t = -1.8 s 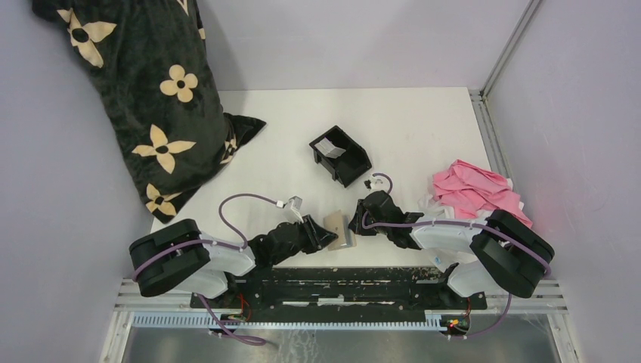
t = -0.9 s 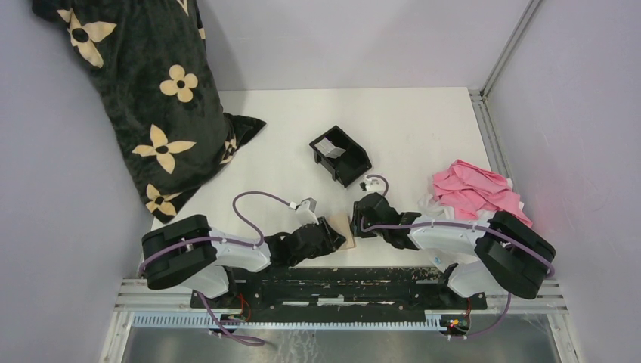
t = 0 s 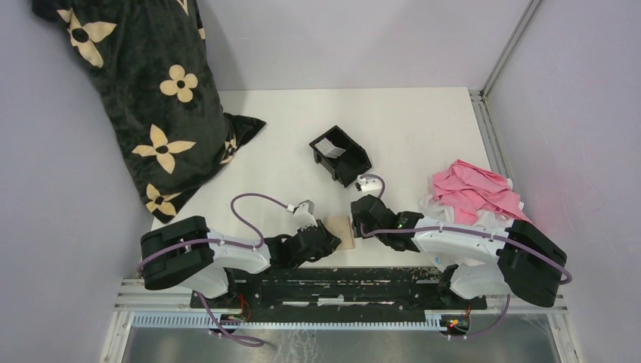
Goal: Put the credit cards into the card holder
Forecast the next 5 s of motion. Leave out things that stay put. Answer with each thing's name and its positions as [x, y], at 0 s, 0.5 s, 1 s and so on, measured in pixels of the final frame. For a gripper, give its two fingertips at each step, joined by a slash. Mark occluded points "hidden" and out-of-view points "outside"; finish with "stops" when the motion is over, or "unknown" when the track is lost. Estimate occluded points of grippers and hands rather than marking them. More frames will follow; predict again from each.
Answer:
robot's right gripper: [353, 225]/[362, 223] [354, 224]/[361, 222] [356, 225]/[360, 224] [352, 224]/[352, 224] [346, 228]/[346, 228] [342, 230]/[342, 230] [341, 228]/[341, 228] [344, 227]/[344, 227] [343, 229]/[343, 229] stops

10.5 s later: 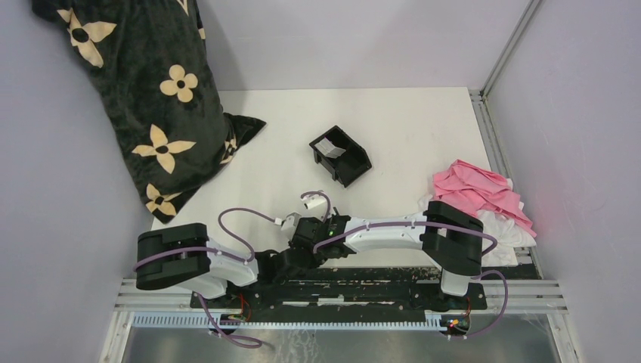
robot's left gripper: [331, 247]/[333, 246] [325, 247]/[330, 246] [321, 245]/[326, 244] [319, 244]/[324, 243] [310, 245]/[315, 244] [315, 247]/[320, 246] [324, 247]/[329, 247] stops
robot's right gripper: [331, 236]/[340, 231] [331, 235]/[341, 230] [335, 239]/[345, 234] [336, 240]/[345, 235] [336, 242]/[346, 236] [342, 240]/[352, 234] [347, 237]/[357, 231] [350, 237]/[358, 232] stops

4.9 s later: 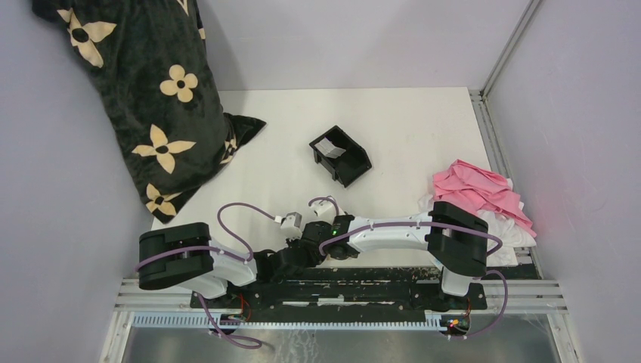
robot's left gripper: [327, 248]/[330, 247] [331, 245]/[334, 244] [329, 245]/[332, 245] [322, 244]/[324, 243] [319, 242]/[320, 241] stops
robot's right gripper: [353, 240]/[359, 237] [323, 234]/[329, 230] [321, 234]/[329, 229] [325, 234]/[334, 229] [328, 231]/[338, 226] [333, 229]/[343, 225] [336, 229]/[344, 226] [339, 229]/[341, 228] [334, 231]/[335, 230] stops

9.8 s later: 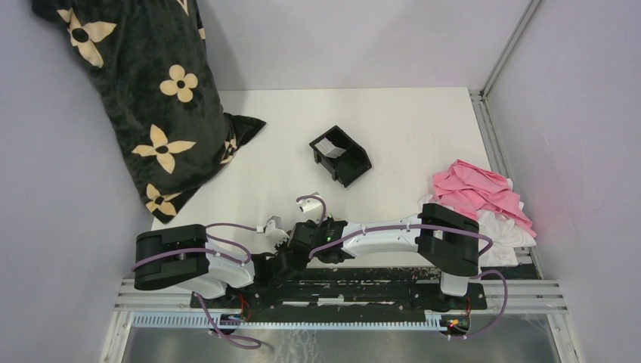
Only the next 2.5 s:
robot's right gripper: [330, 232]/[330, 232] [328, 231]/[328, 231] [328, 230]/[329, 230] [340, 231]/[340, 231] [339, 230]/[345, 228] [338, 231]/[348, 227]

